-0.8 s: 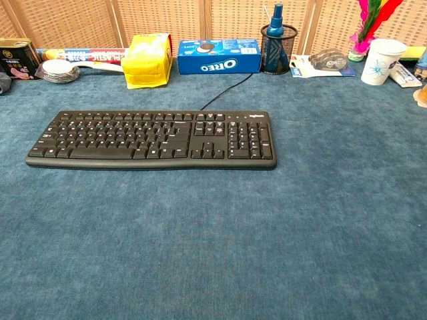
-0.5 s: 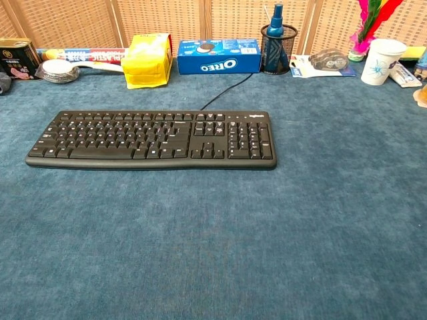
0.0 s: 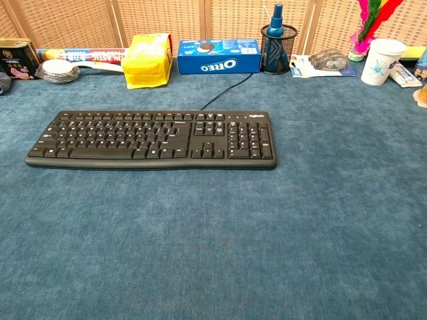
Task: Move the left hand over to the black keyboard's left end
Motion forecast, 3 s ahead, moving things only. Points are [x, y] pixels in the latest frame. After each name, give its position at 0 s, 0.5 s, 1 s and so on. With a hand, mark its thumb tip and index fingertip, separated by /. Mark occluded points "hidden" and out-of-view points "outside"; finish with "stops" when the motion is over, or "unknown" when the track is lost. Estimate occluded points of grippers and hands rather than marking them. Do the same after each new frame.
left robot hand: outside [8, 68]/[0, 88] [67, 87]/[46, 106] [92, 97]/[70, 116] [89, 102]/[66, 121] [86, 97]/[64, 116] [52, 75]/[35, 99]

